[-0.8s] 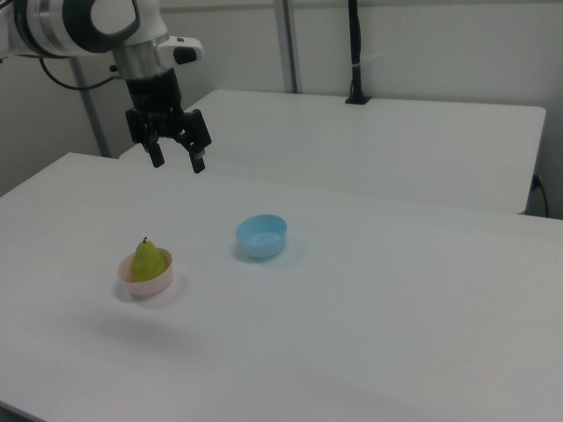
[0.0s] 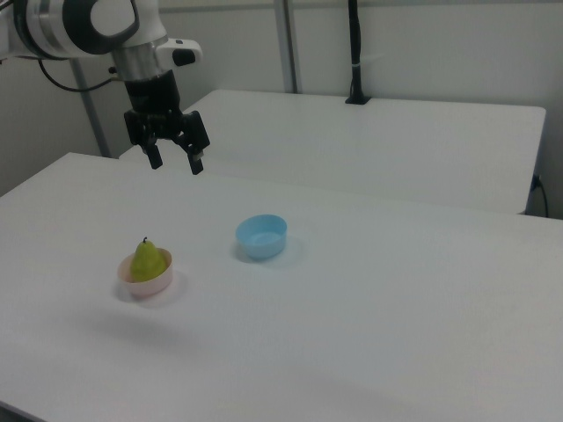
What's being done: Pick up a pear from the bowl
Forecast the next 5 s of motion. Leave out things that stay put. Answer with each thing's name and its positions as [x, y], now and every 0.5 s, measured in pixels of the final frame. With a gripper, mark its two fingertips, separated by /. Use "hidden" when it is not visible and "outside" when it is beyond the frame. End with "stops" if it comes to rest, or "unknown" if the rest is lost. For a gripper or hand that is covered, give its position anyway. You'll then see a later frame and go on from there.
green pear: [148, 263] [148, 263] [148, 263] [148, 263] [148, 263] [148, 263] [146, 260] [144, 257] [142, 250] [137, 221] [188, 241]
gripper: [198, 173]/[161, 168] [174, 169]/[136, 166] [141, 170]/[101, 168] [144, 204]/[106, 202] [158, 234]/[122, 232] [158, 255]/[123, 253] [157, 265]/[127, 263] [156, 267]/[132, 265] [153, 254]/[129, 252] [144, 224]/[119, 222] [208, 235]/[184, 231]

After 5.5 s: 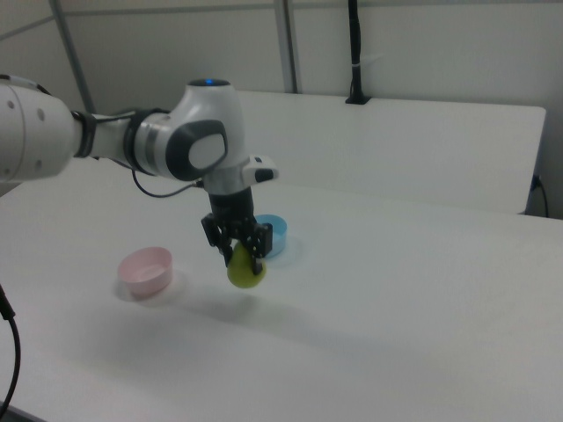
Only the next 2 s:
green pear: [245, 266] [257, 288] stops
gripper: [257, 271]/[232, 266] [270, 294]/[246, 288] [276, 281]/[239, 273] [237, 216]/[200, 210] [185, 172]/[148, 168]

